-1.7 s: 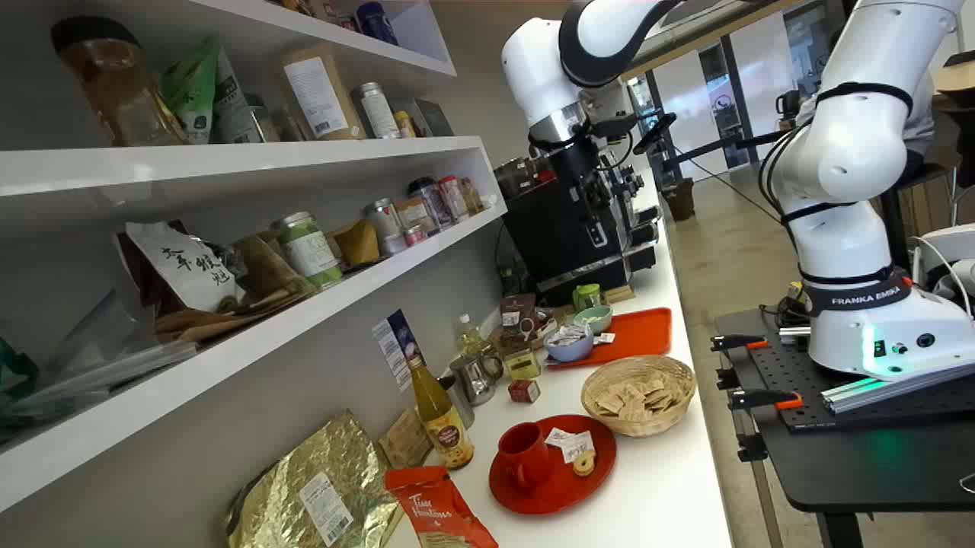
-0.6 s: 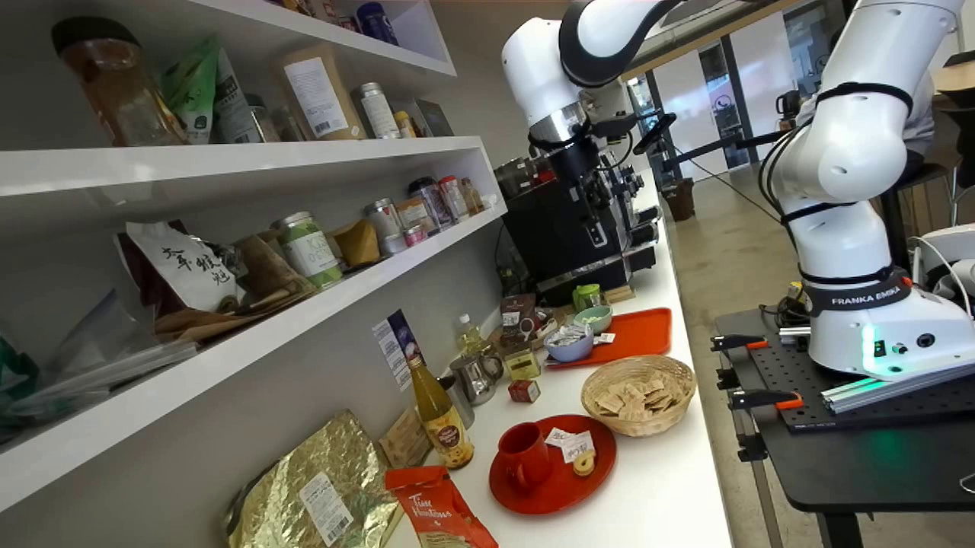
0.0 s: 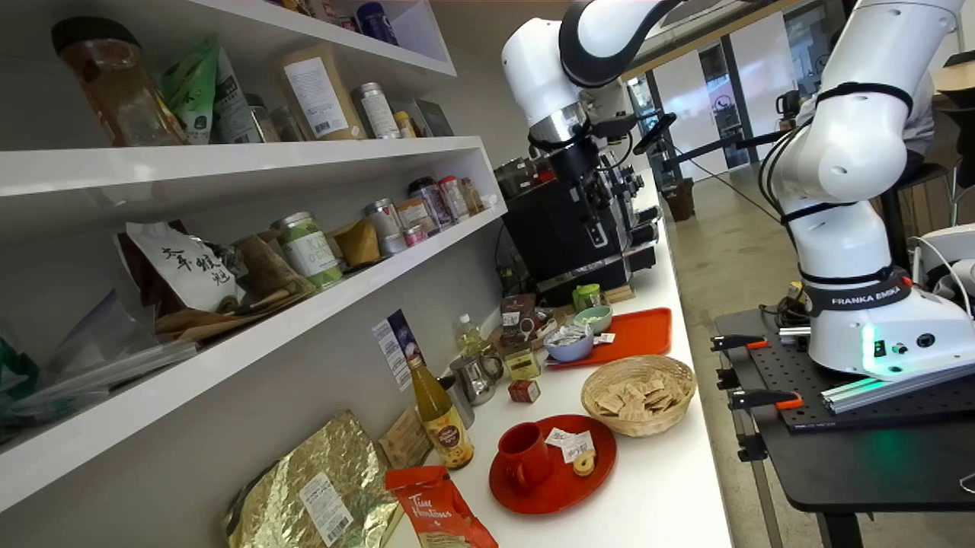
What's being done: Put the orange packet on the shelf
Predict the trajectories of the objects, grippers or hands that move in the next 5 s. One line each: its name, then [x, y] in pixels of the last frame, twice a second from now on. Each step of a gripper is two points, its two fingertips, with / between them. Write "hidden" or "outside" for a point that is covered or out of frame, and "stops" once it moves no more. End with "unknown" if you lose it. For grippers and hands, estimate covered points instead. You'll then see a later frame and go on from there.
gripper: [610, 229]/[601, 246] [607, 279]/[614, 301] [604, 360]/[618, 394] [568, 404]/[579, 446] [544, 430]/[560, 482] [536, 451]/[557, 506] [507, 461]/[532, 518] [511, 463]/[527, 522] [515, 451]/[519, 508] [529, 459]/[531, 516] [529, 459]/[532, 516]

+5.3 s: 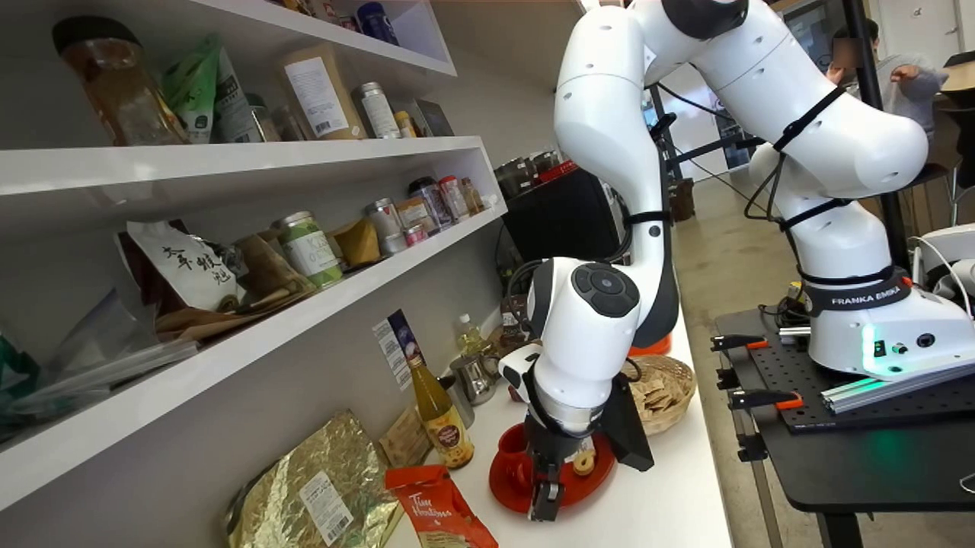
orange Tim Hortons packet: [440, 519] [440, 519] [440, 519] [440, 519] [440, 519] [440, 519] [443, 513] [445, 506] [452, 505] [460, 508] [468, 510]
gripper: [529, 459]/[532, 516] [529, 459]/[532, 516] [529, 459]/[532, 516] [529, 459]/[532, 516] [499, 438]/[498, 495] [454, 458]/[440, 520] [455, 463]/[432, 522] [455, 459]/[435, 499] [452, 482]/[447, 491] [450, 502]/[449, 503] [468, 498]/[467, 500]

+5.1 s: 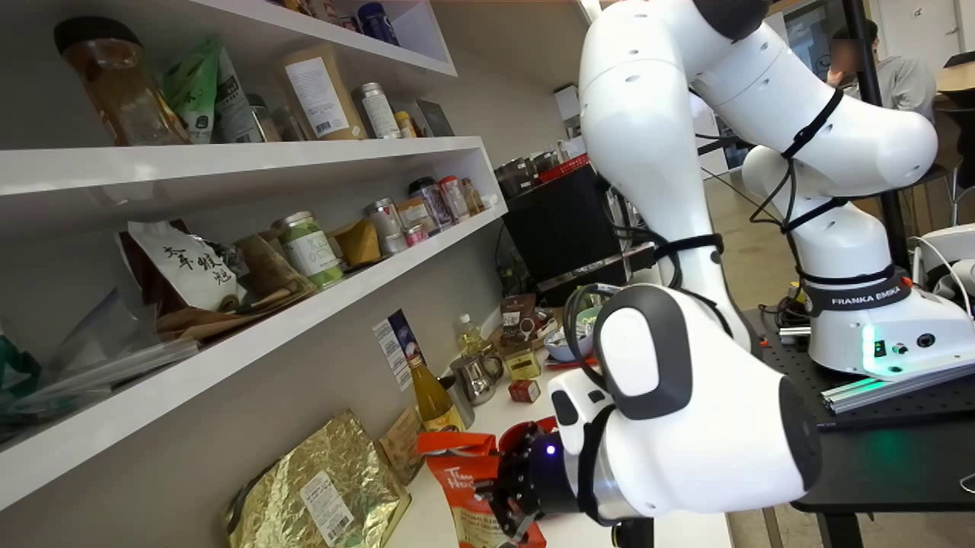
orange Tim Hortons packet: [477, 498] [483, 399] [463, 311] [482, 256] [501, 201] [511, 157] [484, 165] [460, 186] [452, 192] [446, 194] [443, 195]
gripper: [474, 487]/[473, 489] [479, 379]/[478, 381] [458, 295]/[457, 296] [488, 230]/[487, 230] [515, 174]/[515, 175] [507, 141]/[507, 141] [477, 152]/[477, 152] [455, 171]/[454, 171] [447, 174]/[447, 174] [434, 180]/[434, 181] [433, 182]/[429, 186]

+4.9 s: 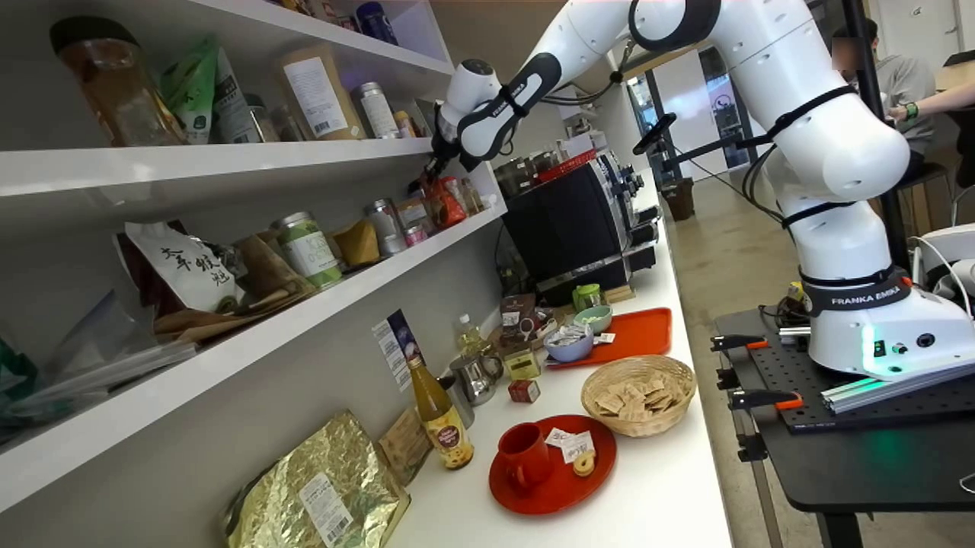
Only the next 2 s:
gripper: [431, 182]/[429, 184] [440, 175]/[430, 187] [436, 161]/[422, 182] [433, 164]/[418, 187] [457, 185]/[435, 212]

